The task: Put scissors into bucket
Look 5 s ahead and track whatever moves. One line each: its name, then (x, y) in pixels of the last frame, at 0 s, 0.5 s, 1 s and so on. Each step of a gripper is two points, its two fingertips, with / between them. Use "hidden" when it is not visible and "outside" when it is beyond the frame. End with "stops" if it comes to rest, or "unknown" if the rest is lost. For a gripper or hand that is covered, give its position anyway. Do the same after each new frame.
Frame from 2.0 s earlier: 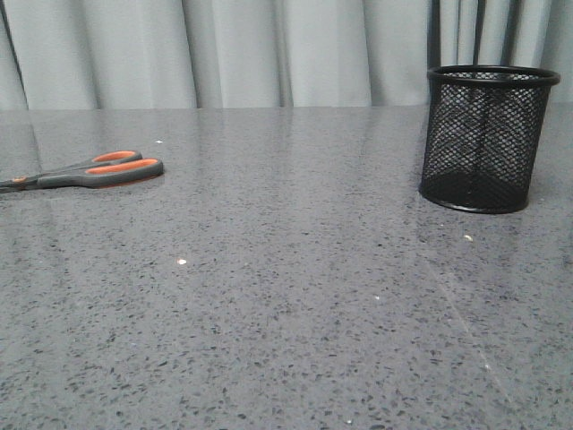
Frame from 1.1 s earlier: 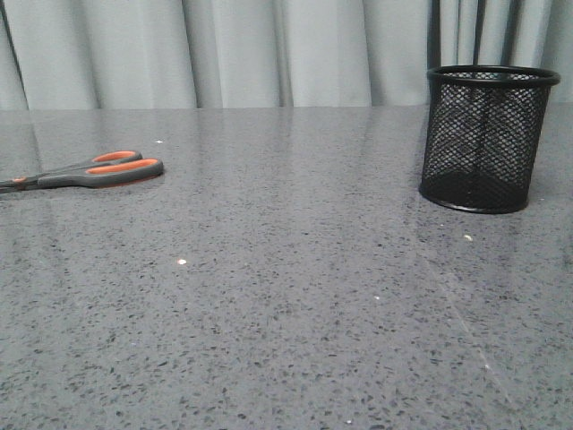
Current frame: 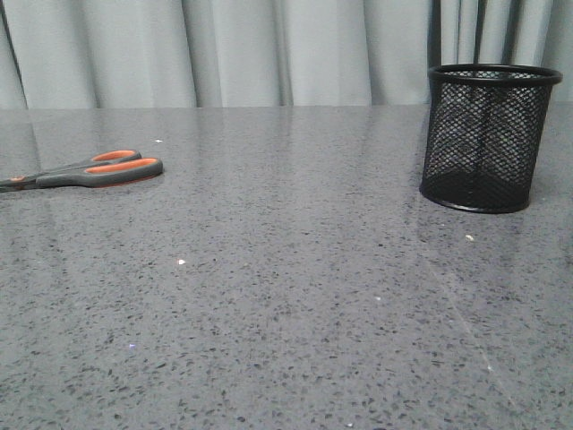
grey and orange scissors: (72, 176) (72, 176) (72, 176) (72, 176) (72, 176) (72, 176) (72, 176) (72, 176) (73, 169) (76, 154) hidden
robot's left gripper: outside outside outside (15, 86)/(25, 110) (7, 104)/(4, 131) (44, 160)/(30, 184) (65, 161)/(54, 181) (42, 162)/(33, 181) (51, 169)/(45, 182) (46, 167)/(43, 175) outside

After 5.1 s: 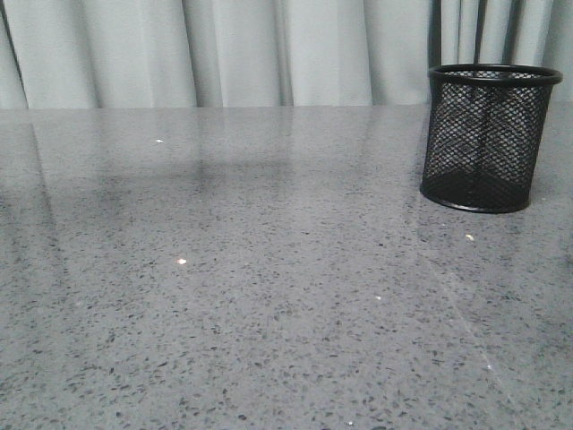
grey and orange scissors: hidden hidden hidden hidden hidden (503, 14) (514, 57) (531, 74) (527, 78) stops

